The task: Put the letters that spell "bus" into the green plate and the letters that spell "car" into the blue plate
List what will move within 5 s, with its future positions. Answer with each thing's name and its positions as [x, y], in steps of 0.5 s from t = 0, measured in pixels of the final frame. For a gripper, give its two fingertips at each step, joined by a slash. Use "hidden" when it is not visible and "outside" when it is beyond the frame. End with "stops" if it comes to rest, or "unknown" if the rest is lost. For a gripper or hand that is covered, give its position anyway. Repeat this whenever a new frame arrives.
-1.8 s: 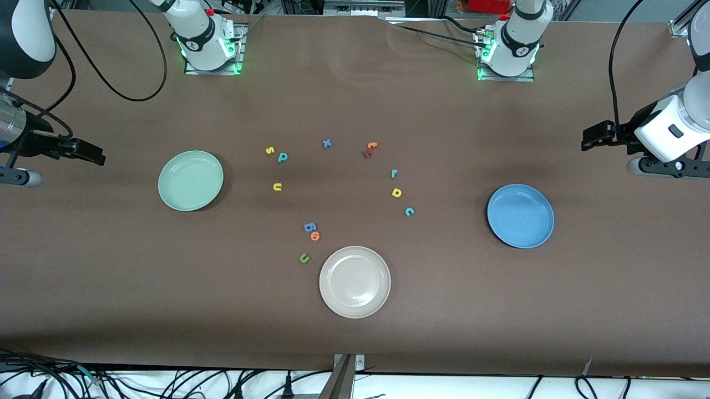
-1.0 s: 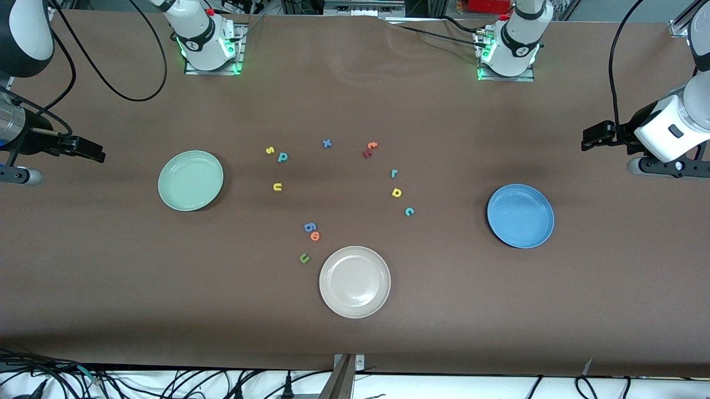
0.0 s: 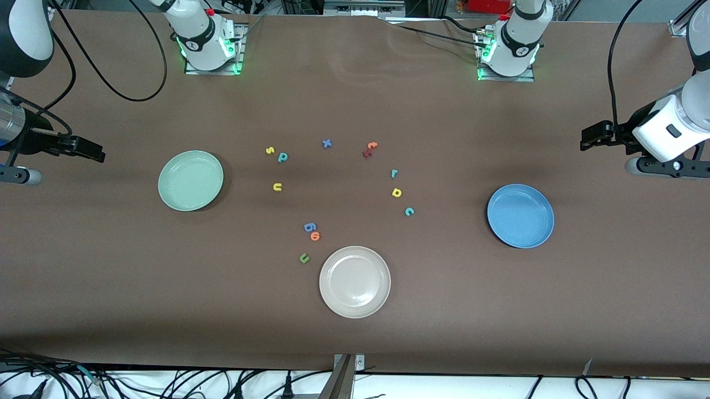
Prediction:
robot's left gripper: [582, 146]/[624, 150] [580, 146]/[622, 150] [546, 147]/[586, 153] [471, 163]/[503, 168] [432, 183]/[463, 187] [407, 183]/[433, 185] [408, 190]/[441, 193] [409, 193]/[442, 197] [397, 199]/[429, 201] [387, 206]/[414, 203] [392, 209]/[416, 205]
robot's right gripper: [62, 153]/[102, 159] [63, 153]/[103, 158] [106, 151]/[145, 160] [171, 145]/[203, 161] [231, 143]/[257, 161] [258, 142]/[281, 157] [273, 151]/[295, 164] [275, 152]/[295, 164] [276, 152]/[294, 163] [281, 156]/[290, 161] [282, 156]/[288, 160]

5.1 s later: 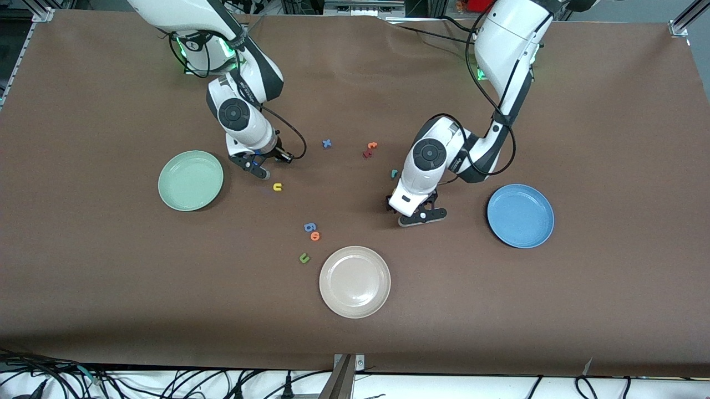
robot's left gripper: [395, 209]/[418, 205] [400, 210]/[422, 204] [400, 209]/[421, 204] [400, 208]/[419, 204] [400, 210]/[416, 206] [401, 210]/[416, 207] [405, 210]/[413, 208] [413, 211]/[422, 209] [454, 217]/[464, 217] [484, 205]/[493, 206] [499, 196]/[508, 197]
robot's right gripper: [279, 155]/[286, 159] [232, 157]/[240, 161] [174, 170]/[182, 172] [176, 171]/[184, 173] [167, 172]/[191, 178] [198, 173]/[225, 185] [242, 179]/[266, 194] [263, 179]/[283, 195] [266, 181]/[285, 195] [269, 183]/[286, 196] [273, 185]/[285, 195]

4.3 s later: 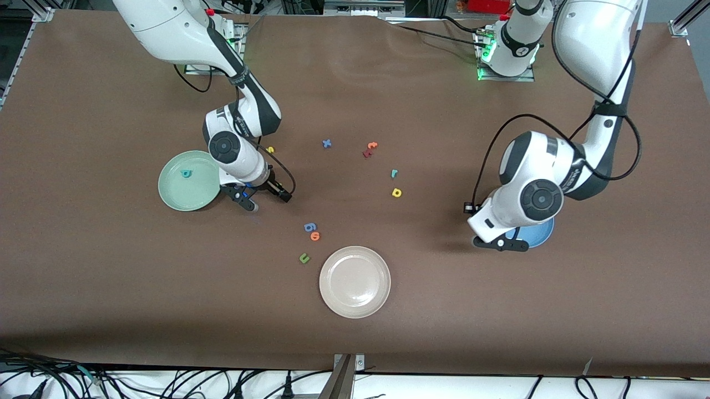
robot's left gripper: [474, 212]/[484, 213] [496, 197]/[505, 198] [511, 201]/[520, 204] [521, 204]/[530, 206] [503, 201]/[531, 206] [427, 187]/[457, 187] [386, 189]/[414, 189] [381, 191]/[408, 193] [382, 190]/[406, 191] [387, 191]/[403, 192] [390, 192]/[400, 192]
robot's right gripper: [268, 182]/[285, 196] [271, 184]/[286, 195] [275, 187]/[283, 193] [275, 187]/[283, 193] [268, 183]/[277, 190] [214, 184]/[225, 189] [176, 182]/[187, 185] [177, 179]/[198, 185] [221, 167]/[241, 176] [259, 158]/[276, 170] [253, 139]/[268, 153]

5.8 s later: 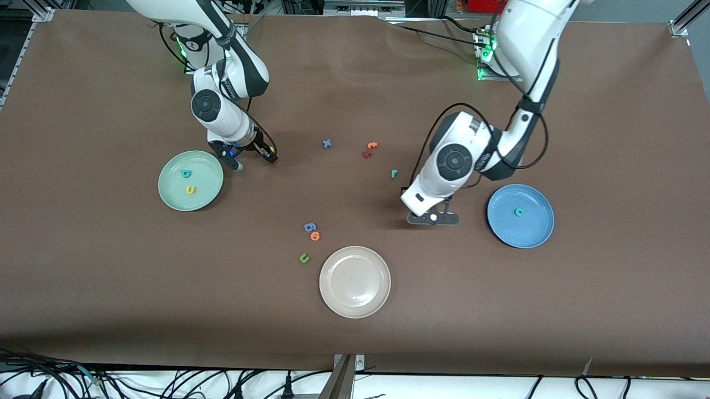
robot's left gripper: [415, 199]/[425, 200] [462, 206]/[472, 207] [495, 208]/[505, 211] [505, 208]/[514, 211] [513, 210]/[523, 214] [504, 207]/[532, 216] [433, 193]/[462, 198] [400, 186]/[428, 189] [381, 175]/[409, 177] [384, 172]/[410, 175] [385, 170]/[410, 172]

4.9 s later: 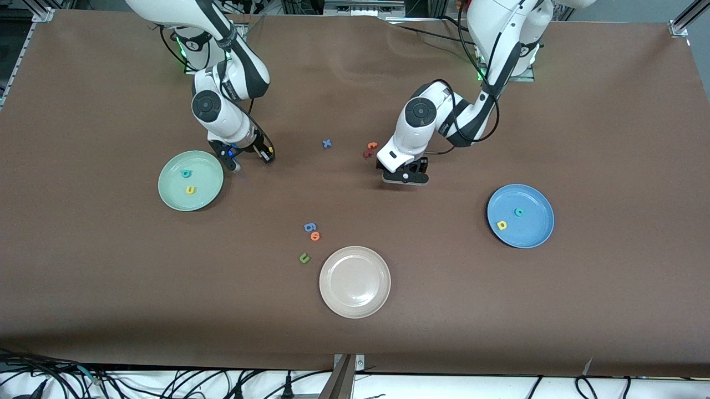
yellow letter s: [270, 150] [269, 150] [264, 152] [238, 159] [206, 165] stops
robot's left gripper: [385, 171]/[411, 173] [385, 169]/[405, 171] [389, 171]/[402, 172] [391, 172]/[400, 172] [392, 172]/[399, 172] [392, 173]/[398, 173] [406, 187]/[412, 187] [463, 211]/[469, 213] [498, 214]/[503, 216] [511, 208]/[517, 211] [512, 206]/[537, 214]
robot's right gripper: [266, 150]/[273, 158] [269, 152]/[272, 156] [270, 152]/[274, 156] [231, 163]/[236, 167] [200, 168]/[205, 171] [194, 166]/[205, 173] [158, 162]/[183, 177] [95, 160]/[127, 174] [69, 148]/[107, 157] [65, 145]/[106, 150] [62, 159]/[103, 163]

